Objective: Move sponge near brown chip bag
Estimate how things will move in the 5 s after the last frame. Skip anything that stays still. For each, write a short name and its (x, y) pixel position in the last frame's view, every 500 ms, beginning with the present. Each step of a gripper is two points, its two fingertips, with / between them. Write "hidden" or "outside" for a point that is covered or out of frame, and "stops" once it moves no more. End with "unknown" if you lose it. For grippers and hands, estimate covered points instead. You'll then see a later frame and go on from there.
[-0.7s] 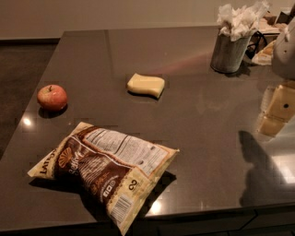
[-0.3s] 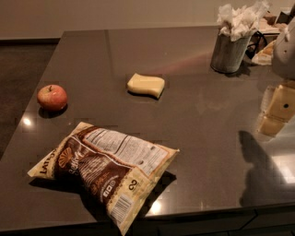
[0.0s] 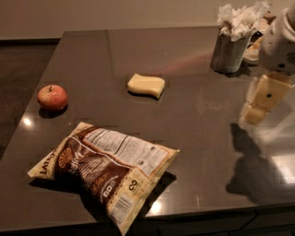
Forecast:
yellow sponge: (146, 86) (146, 86) (146, 86) (146, 86) (146, 86) (146, 86) (147, 84) (147, 85) (144, 91) (140, 99) (138, 100)
robot gripper: (245, 126)/(243, 114) (211, 107)/(210, 96) (186, 100)/(187, 88) (167, 98)/(169, 85) (148, 97)/(151, 82) (147, 95)/(150, 83) (149, 91)/(151, 82) (151, 90)/(151, 82) (150, 97)/(147, 87) (147, 105)/(144, 94) (146, 106)/(142, 96)

